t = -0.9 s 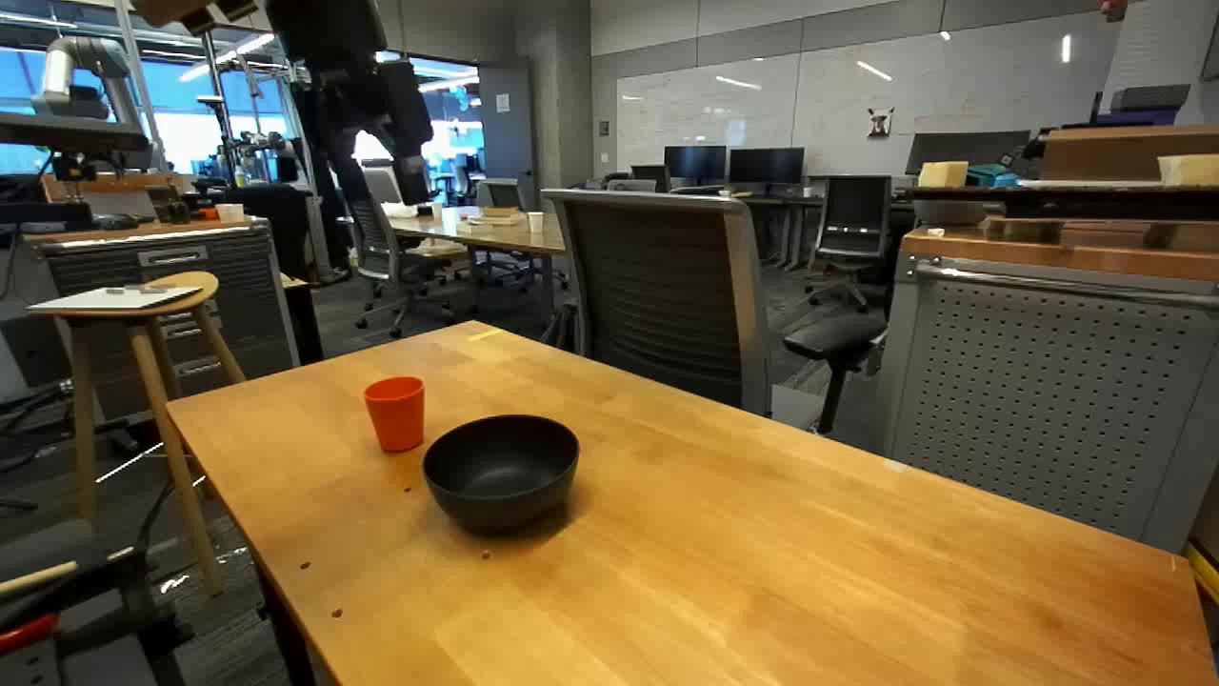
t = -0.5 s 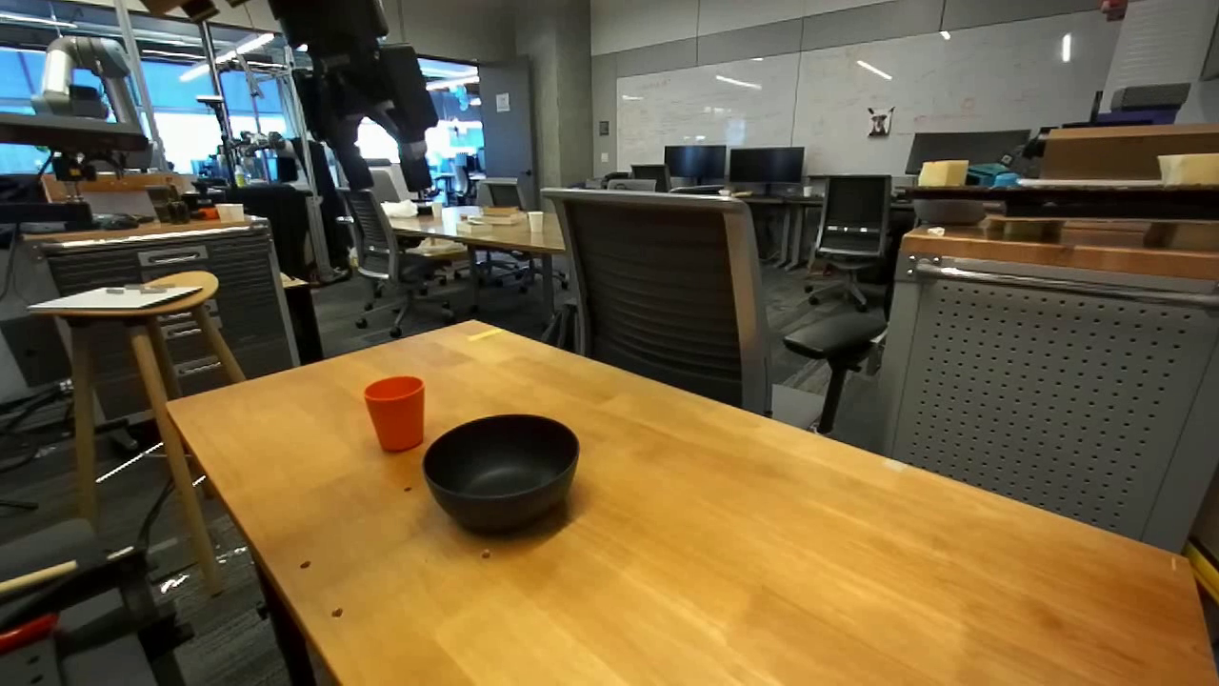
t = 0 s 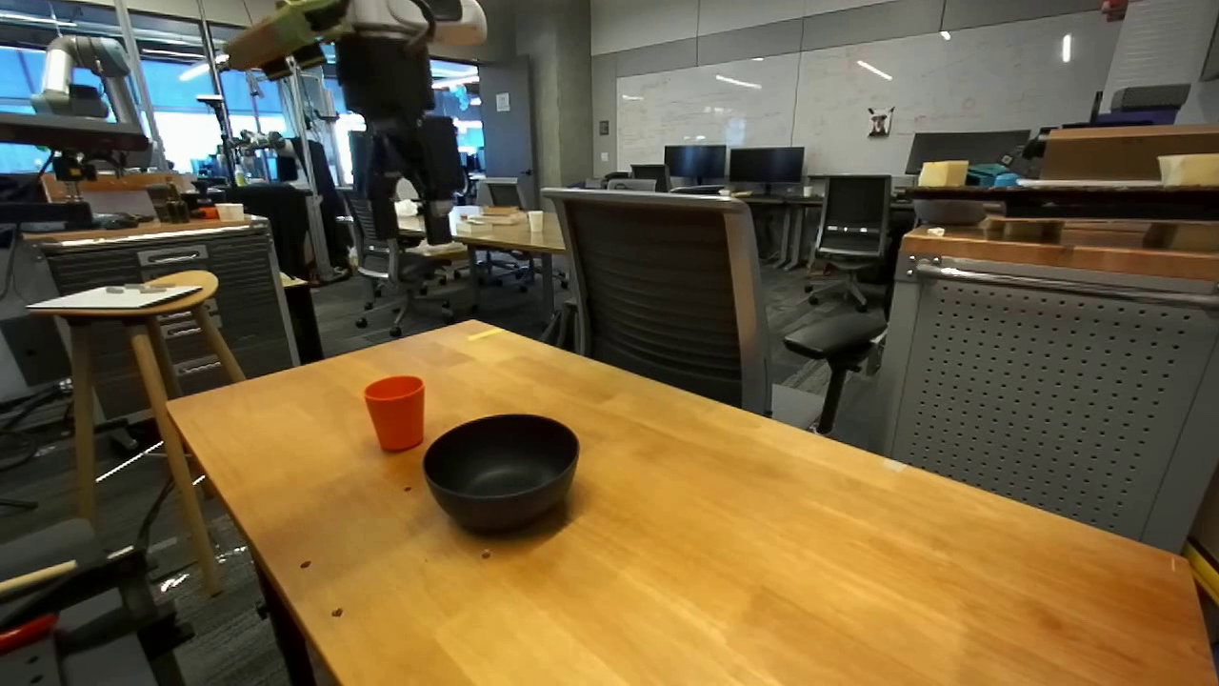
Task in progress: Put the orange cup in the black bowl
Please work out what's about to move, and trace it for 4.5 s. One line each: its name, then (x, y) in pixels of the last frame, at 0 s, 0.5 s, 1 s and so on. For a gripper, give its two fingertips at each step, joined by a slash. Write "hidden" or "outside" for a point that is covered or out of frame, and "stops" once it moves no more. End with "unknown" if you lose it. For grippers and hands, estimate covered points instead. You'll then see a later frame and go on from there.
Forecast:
orange cup: (396, 414) (396, 414) (396, 414) (397, 414) (398, 414) (404, 412) (451, 373) (453, 365) (483, 411) (512, 457)
black robot gripper: (387, 238)/(440, 244) (419, 291)/(474, 301) (396, 337)/(448, 356) (400, 362)/(439, 379) (405, 387)/(430, 402) (417, 407)/(425, 414) (461, 373)/(465, 379) (459, 363)/(461, 370) (489, 412)/(491, 419) (518, 461)/(522, 469)

